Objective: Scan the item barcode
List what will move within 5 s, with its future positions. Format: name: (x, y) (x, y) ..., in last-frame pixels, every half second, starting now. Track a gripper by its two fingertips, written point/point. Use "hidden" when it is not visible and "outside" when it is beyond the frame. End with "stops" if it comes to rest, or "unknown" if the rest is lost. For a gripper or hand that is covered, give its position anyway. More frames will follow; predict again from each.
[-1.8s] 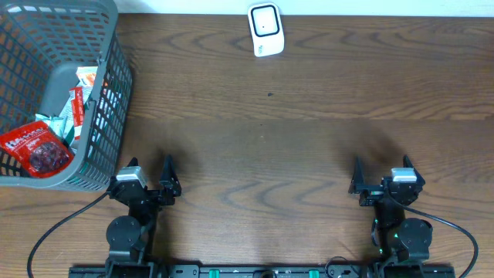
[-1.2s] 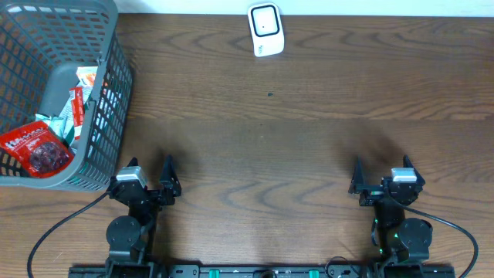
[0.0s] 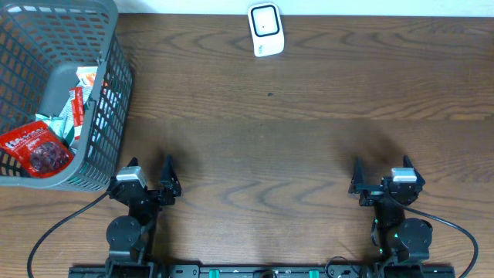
robot's left gripper: (137, 159)/(168, 156) (128, 160)/(162, 155) (74, 84)/(121, 70) (5, 95)/(40, 69) outside/(25, 109) (23, 152)/(49, 128) (26, 159)/(54, 137) (27, 171)/(54, 148) (36, 165)/(57, 146) (51, 152)/(52, 151) (34, 132)/(35, 131)

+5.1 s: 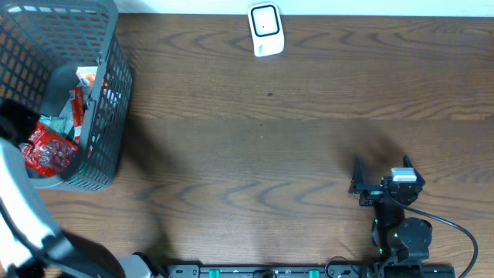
red candy bag: (42, 148) (42, 148) (44, 148) (45, 147) (27, 113) (118, 115) (224, 129) (259, 144) (259, 146) (262, 150) (264, 150)
robot's left gripper: (21, 123)/(22, 122) (4, 149)/(26, 118) (34, 164)/(56, 136) (48, 156)/(50, 153) (6, 107)/(9, 102) (139, 93)/(142, 91) (229, 138)/(234, 138) (242, 143)/(263, 144) (259, 132)/(260, 132) (257, 159)/(258, 159) (259, 142)/(260, 142)

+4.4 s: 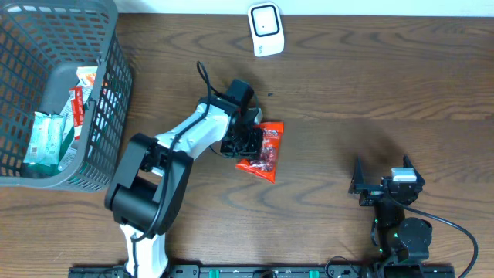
red candy bag: (262, 151) (263, 150) (265, 149) (267, 148) (265, 152) (263, 155) (261, 158) (257, 156) (249, 148) stops
robot's left gripper: (256, 157)/(258, 157) (258, 145)/(260, 145) (252, 172)/(253, 172) (243, 177)/(244, 177) (249, 149)/(251, 150) (247, 173)/(248, 173) (255, 137)/(257, 137) (270, 155)/(271, 155) (265, 128)/(267, 128) (248, 163)/(249, 163) (247, 164)/(248, 164)

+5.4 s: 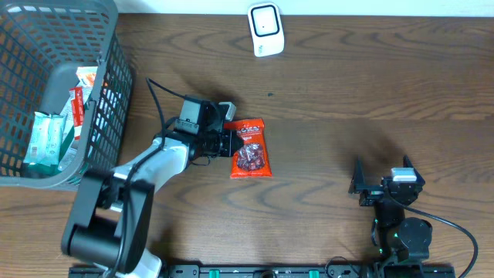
robot's left gripper: (241, 143)/(242, 143) (233, 136)/(236, 136) (192, 150)/(200, 149) (166, 148)/(189, 146) (157, 149)/(180, 143) (149, 153)/(170, 144) (152, 156)/(173, 147) stops
robot's right gripper: (358, 158)/(402, 158) (358, 158)/(402, 158) (358, 158)/(402, 158) (342, 164)/(383, 156) (354, 142)/(398, 138) (295, 128)/(323, 121) (244, 163)/(264, 157) (235, 155)/(255, 149) (229, 164)/(249, 156) (225, 162)/(245, 154) (235, 167)/(246, 161)

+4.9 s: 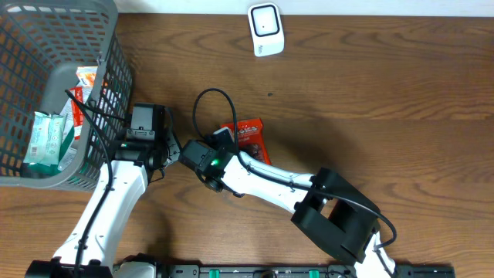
red candy bag: (248, 149) (251, 150) (255, 146) (255, 144) (256, 143) (256, 142) (258, 143) (261, 142) (272, 130) (277, 128) (278, 137)
robot's right gripper: (233, 167)/(248, 160) (243, 164)/(243, 164) (257, 133)/(260, 132) (239, 162)/(256, 152) (242, 163)/(254, 153) (241, 163)/(258, 149) (248, 161)/(270, 147) (262, 154)/(264, 153) (277, 138)/(280, 138) (268, 151)/(270, 151) (276, 149)/(283, 150)

